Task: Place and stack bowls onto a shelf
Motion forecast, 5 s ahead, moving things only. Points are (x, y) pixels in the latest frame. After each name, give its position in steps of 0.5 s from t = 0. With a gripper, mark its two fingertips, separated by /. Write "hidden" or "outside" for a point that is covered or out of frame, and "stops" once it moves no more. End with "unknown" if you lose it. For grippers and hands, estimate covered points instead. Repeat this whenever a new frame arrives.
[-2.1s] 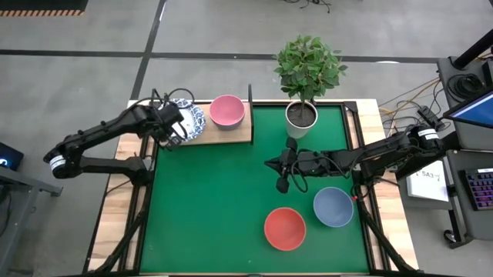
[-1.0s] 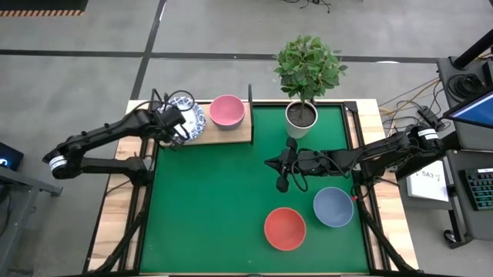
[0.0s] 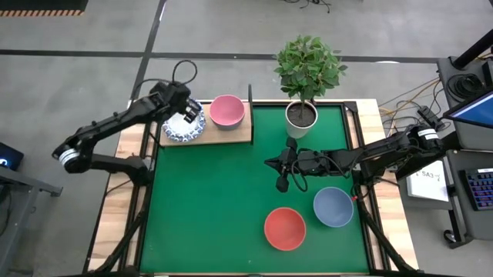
red bowl: (285, 229) (285, 229) (285, 229) (285, 229) (285, 229) (285, 229) (285, 229) (285, 229) (263, 219) (248, 188) (237, 151)
robot's left gripper: (181, 98)/(183, 100) (183, 98)/(184, 100) (184, 105)/(185, 106) (202, 134)/(203, 136) (209, 163)/(209, 165) (209, 161)/(209, 164) (209, 161)/(209, 164) (209, 162)/(209, 164) (208, 156)/(208, 158) (191, 146)/(191, 149) (186, 145)/(186, 148)
robot's right gripper: (264, 162)/(264, 162) (264, 162)/(264, 162) (264, 162)/(264, 162) (261, 167)/(261, 167) (266, 184)/(266, 184) (271, 207)/(271, 206) (275, 213)/(275, 205) (280, 213)/(280, 208) (266, 207)/(266, 206) (234, 124)/(234, 124) (227, 91)/(227, 91)

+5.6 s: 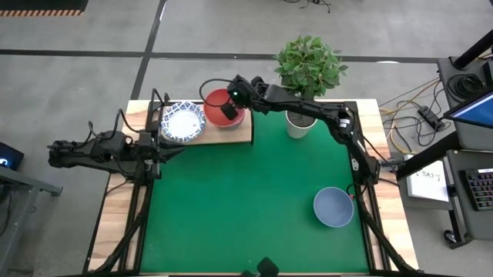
robot's right gripper: (236, 94)/(236, 94) (234, 96)/(237, 94) (236, 98)/(238, 96) (239, 102)/(240, 102) (220, 92)/(220, 92) (216, 94)/(216, 94) (214, 92)/(215, 92) (203, 98)/(203, 98) (214, 103)/(214, 103) (209, 97)/(209, 97) (206, 98)/(206, 98)

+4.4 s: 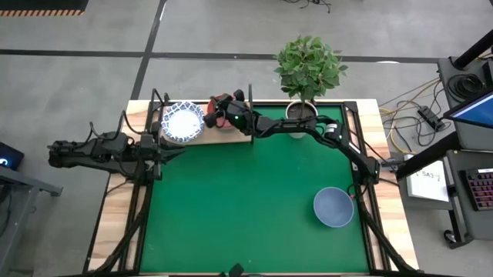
blue bowl: (334, 207) (334, 207) (334, 207) (334, 207) (334, 207) (334, 207) (334, 207) (334, 207) (333, 206) (333, 205) (314, 201)
robot's right gripper: (212, 96)/(212, 96) (207, 95)/(207, 95) (207, 106)/(207, 106) (204, 105)/(204, 105) (229, 145)/(229, 145) (282, 186)/(283, 185) (295, 200)/(300, 197) (316, 211)/(321, 207) (315, 211)/(320, 208) (311, 212)/(316, 209) (306, 213)/(306, 213)

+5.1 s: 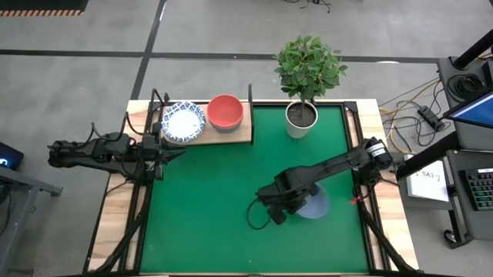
blue bowl: (310, 199) (237, 134) (226, 99) (223, 107) stops
robot's left gripper: (186, 148)/(186, 150) (186, 148)/(186, 150) (186, 148)/(187, 150) (186, 148)/(187, 150) (186, 148)/(187, 150) (187, 148)/(187, 150) (187, 148)/(187, 150) (187, 148)/(187, 150) (187, 148)/(187, 150) (188, 151)/(188, 153) (188, 164)/(188, 166)
robot's right gripper: (296, 212)/(296, 212) (238, 157)/(238, 157) (228, 119)/(228, 119) (227, 120)/(227, 119) (224, 123)/(224, 117) (222, 111)/(222, 111) (222, 114)/(222, 114) (224, 106)/(224, 106) (220, 108)/(220, 108) (229, 143)/(229, 143) (263, 155)/(263, 155)

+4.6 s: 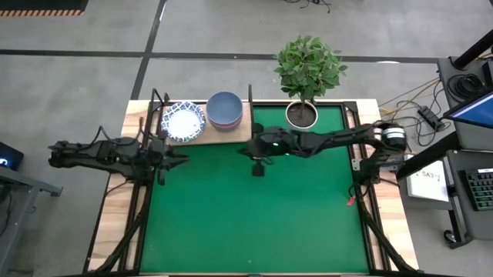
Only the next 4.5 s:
robot's left gripper: (189, 156)/(189, 158) (188, 164)/(187, 166) (188, 167)/(188, 169) (191, 176)/(190, 178) (195, 170)/(195, 172) stops
robot's right gripper: (235, 150)/(235, 150) (269, 155)/(269, 155) (290, 155)/(290, 155) (303, 157)/(303, 157) (313, 161)/(313, 161) (309, 164)/(309, 164) stops

